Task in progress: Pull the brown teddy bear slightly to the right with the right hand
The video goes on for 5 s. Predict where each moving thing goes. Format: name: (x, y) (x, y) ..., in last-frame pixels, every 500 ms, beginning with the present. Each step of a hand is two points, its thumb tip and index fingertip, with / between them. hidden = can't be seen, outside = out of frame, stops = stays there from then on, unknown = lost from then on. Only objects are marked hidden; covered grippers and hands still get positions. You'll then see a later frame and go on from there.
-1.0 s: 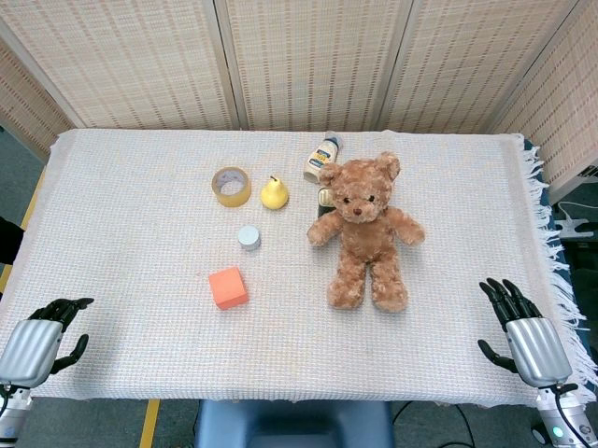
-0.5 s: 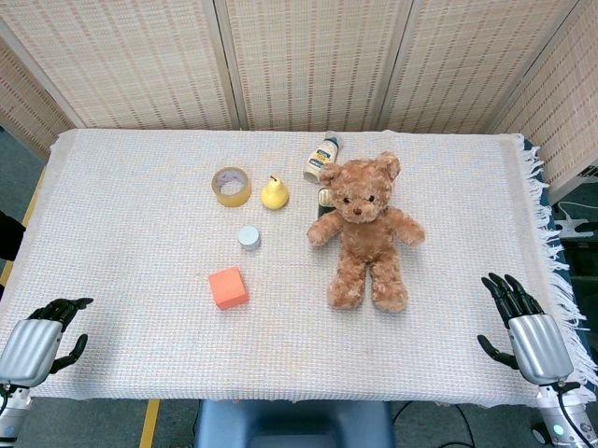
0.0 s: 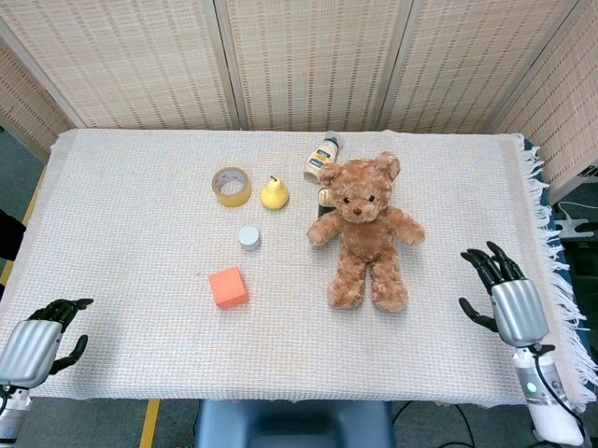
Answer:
brown teddy bear: (365, 230) (365, 230) (365, 230) (365, 230) (363, 230) (365, 230) (368, 229) (377, 225) stops
right robot hand: (462, 300)/(462, 254) (427, 271)/(421, 236) (421, 252)/(415, 217) (417, 247)/(413, 216) (414, 246)/(410, 218) (415, 245)/(411, 219) (420, 238)/(419, 213) (422, 243)/(423, 218) (425, 243)/(425, 217) (410, 250)/(406, 217) (490, 309)/(498, 253)

